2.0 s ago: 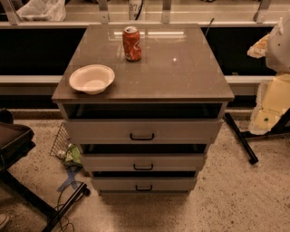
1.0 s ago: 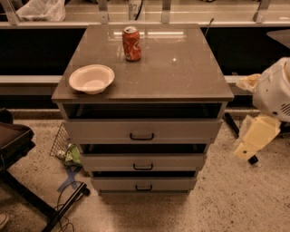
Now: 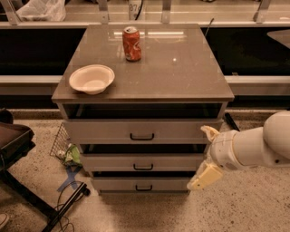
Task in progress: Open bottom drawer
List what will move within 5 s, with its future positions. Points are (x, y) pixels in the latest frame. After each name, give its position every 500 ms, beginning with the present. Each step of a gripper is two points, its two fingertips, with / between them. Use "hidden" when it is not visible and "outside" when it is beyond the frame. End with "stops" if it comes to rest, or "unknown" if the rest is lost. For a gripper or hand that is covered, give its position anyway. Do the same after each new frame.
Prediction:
white robot gripper with yellow fingers: (202, 128)/(188, 188) (199, 133)/(186, 189) (197, 138)/(183, 191) (192, 156)/(183, 207) (186, 167)/(182, 217) (182, 173)/(182, 222) (179, 175)/(179, 223) (174, 180)/(173, 225) (176, 181)/(173, 222) (177, 178)/(172, 216) (176, 174)/(169, 209)

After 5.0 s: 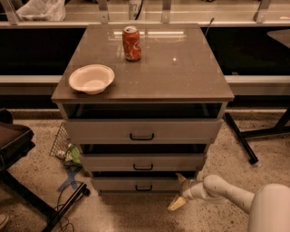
white robot gripper with yellow fingers: (176, 174)/(169, 209) (173, 173)/(165, 205) (168, 176)/(163, 197) (166, 180)/(163, 194) (165, 183)/(163, 191) (164, 186)/(163, 190) (164, 188)/(164, 193) (165, 186)/(163, 195) (168, 180)/(163, 200) (170, 174)/(163, 206) (169, 173)/(161, 207)

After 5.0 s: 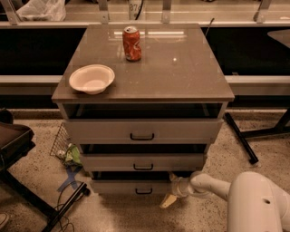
grey drawer with black handle: (144, 185) (144, 185) (144, 185) (143, 186) (143, 189) (144, 191) (144, 193) (144, 194) (143, 195) stops
white robot gripper with yellow fingers: (169, 173)/(161, 207) (166, 175)/(160, 202) (164, 177)/(160, 195) (163, 180)/(162, 190) (164, 188)/(164, 197) (166, 192)/(166, 201) (167, 195)/(167, 205) (168, 199)/(167, 207) (169, 202)/(169, 210) (171, 207)/(171, 214) (177, 219)/(176, 224)

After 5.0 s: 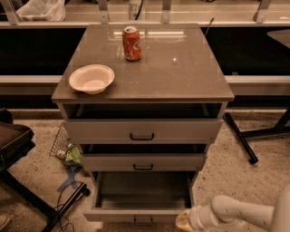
grey drawer with black handle: (143, 198) (143, 198) (143, 198) (143, 198) (143, 198) (143, 198) (143, 198) (143, 201) (143, 204) (143, 206) (143, 207)
white robot gripper with yellow fingers: (177, 219)/(176, 224) (178, 222)/(177, 227) (179, 225)/(179, 230) (177, 207)/(177, 212) (174, 194)/(174, 198) (170, 197)/(170, 201) (169, 203)/(169, 207) (170, 209)/(170, 213) (172, 213)/(172, 218) (174, 218)/(173, 223) (174, 220)/(174, 224)

